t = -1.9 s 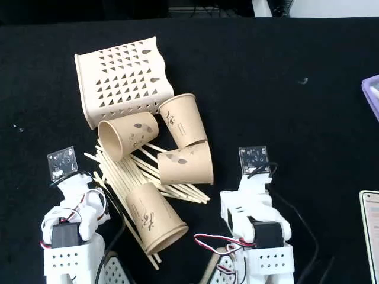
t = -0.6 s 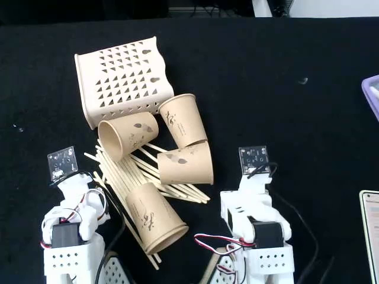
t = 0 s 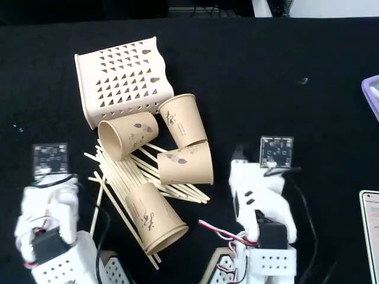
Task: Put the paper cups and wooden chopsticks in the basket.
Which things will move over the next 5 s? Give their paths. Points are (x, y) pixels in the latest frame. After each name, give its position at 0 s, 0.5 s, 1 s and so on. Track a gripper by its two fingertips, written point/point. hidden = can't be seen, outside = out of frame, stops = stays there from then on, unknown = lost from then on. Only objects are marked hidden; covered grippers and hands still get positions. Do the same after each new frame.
beige plastic basket: (123, 82) (123, 82) (123, 82) (123, 82) (112, 79) (86, 72) (114, 81) (120, 83) (95, 81) (57, 78) (57, 78)
brown paper cup: (127, 135) (127, 135) (127, 135) (127, 135) (127, 134) (126, 132) (138, 145) stops
left gripper: (65, 189)/(62, 189) (13, 154)/(5, 151) (44, 122)/(37, 120) (71, 97)/(65, 96) (70, 91)/(65, 90) (37, 98)/(33, 96) (30, 86)/(25, 85) (60, 80)/(56, 78) (68, 87)/(65, 85) (31, 102)/(27, 99) (15, 89)/(9, 87)
right gripper: (240, 145)/(245, 145) (257, 121)/(263, 119) (227, 108)/(232, 107) (207, 107)/(212, 106) (205, 116)/(210, 115) stops

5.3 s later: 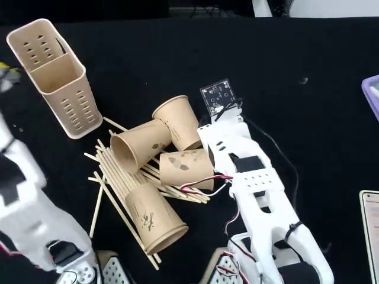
beige plastic basket: (57, 78) (57, 78) (83, 74) (109, 69) (106, 71) (110, 72) (113, 74) (114, 86) (113, 92) (108, 90) (104, 89)
brown paper cup: (188, 169) (188, 169) (188, 170) (188, 171) (188, 172) (188, 174) (188, 175) (188, 177) stops
left gripper: (21, 73)/(14, 71) (63, 79)/(46, 83) (81, 82)/(70, 85) (99, 84)/(95, 86) (97, 90)/(92, 92) (93, 82)/(88, 85) (88, 76)/(83, 78) (84, 88)/(79, 90) (83, 91)/(75, 93) (73, 81)/(60, 84) (58, 91)/(46, 94)
right gripper: (205, 116)/(210, 115) (205, 116)/(210, 115) (205, 116)/(210, 115) (205, 116)/(210, 115) (205, 116)/(210, 115) (205, 116)/(210, 115) (205, 117)/(210, 116) (205, 117)/(210, 116) (205, 117)/(210, 116) (206, 119)/(210, 118) (194, 128)/(199, 125)

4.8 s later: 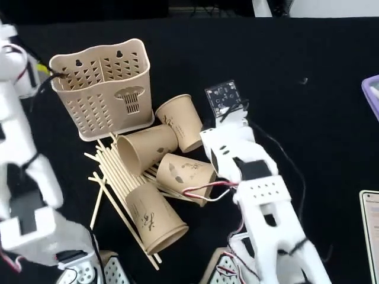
brown paper cup: (146, 148) (146, 148) (146, 148) (143, 150) (136, 133) (128, 85) (123, 57) (123, 59) (122, 62) (122, 66) (122, 69)
left gripper: (54, 75)/(41, 77) (63, 116)/(54, 119) (72, 158)/(66, 161) (77, 178)/(73, 181) (79, 182)/(75, 184) (81, 182)/(77, 185) stops
right gripper: (207, 121)/(211, 120) (174, 138)/(182, 133) (142, 155)/(152, 145) (140, 150)/(147, 143) (149, 119)/(154, 116) (144, 69)/(150, 67) (141, 43)/(148, 42) (141, 54)/(147, 53) (140, 49)/(148, 47) (139, 44)/(150, 41) (161, 69)/(171, 63)

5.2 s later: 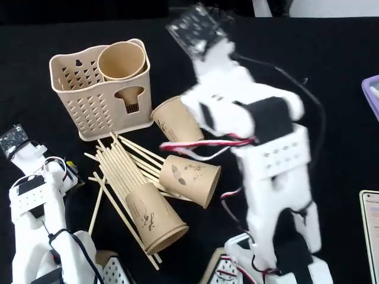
brown paper cup: (190, 180) (190, 180) (190, 180) (190, 180) (201, 182) (189, 149) (125, 45) (124, 51) (122, 58) (121, 64) (121, 64)
right gripper: (185, 96)/(192, 88) (217, 166)/(225, 150) (216, 183)/(231, 157) (208, 183)/(214, 154) (209, 182)/(213, 174) (207, 130)/(212, 125) (147, 30)/(154, 28) (162, 44)/(172, 42) (178, 58)/(190, 56) (193, 72)/(208, 70) (190, 97)/(205, 93)

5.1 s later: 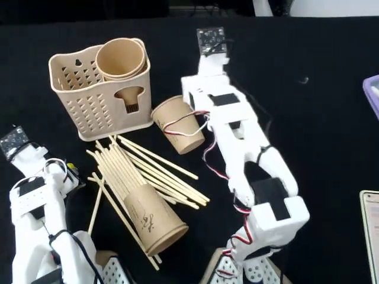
brown paper cup: (179, 124) (168, 139) (165, 142) (165, 142) (166, 140) (173, 134) (193, 121) (198, 117) (198, 117) (197, 122) (195, 142)
right gripper: (189, 102)/(205, 98) (181, 125)/(193, 117) (173, 137)/(186, 128) (133, 147)/(144, 138) (119, 140)/(131, 132) (134, 141)/(147, 134) (174, 118)/(187, 113) (196, 84)/(208, 81) (203, 78)/(214, 73) (203, 93)/(214, 84) (213, 121)/(221, 111)

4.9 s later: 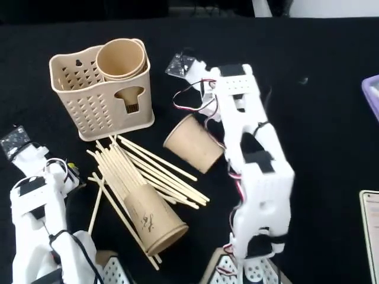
brown paper cup: (194, 143) (201, 136) (208, 128) (215, 121) (218, 119) (221, 117) (226, 118) (247, 123) (265, 130) (254, 140) (235, 156)
right gripper: (212, 118)/(220, 109) (216, 131)/(226, 121) (221, 144)/(231, 134) (225, 156)/(237, 147) (220, 130)/(233, 122) (215, 103)/(229, 97) (223, 98)/(230, 93) (252, 104)/(257, 100) (275, 111)/(280, 107) (266, 126)/(271, 120) (250, 148)/(255, 142)

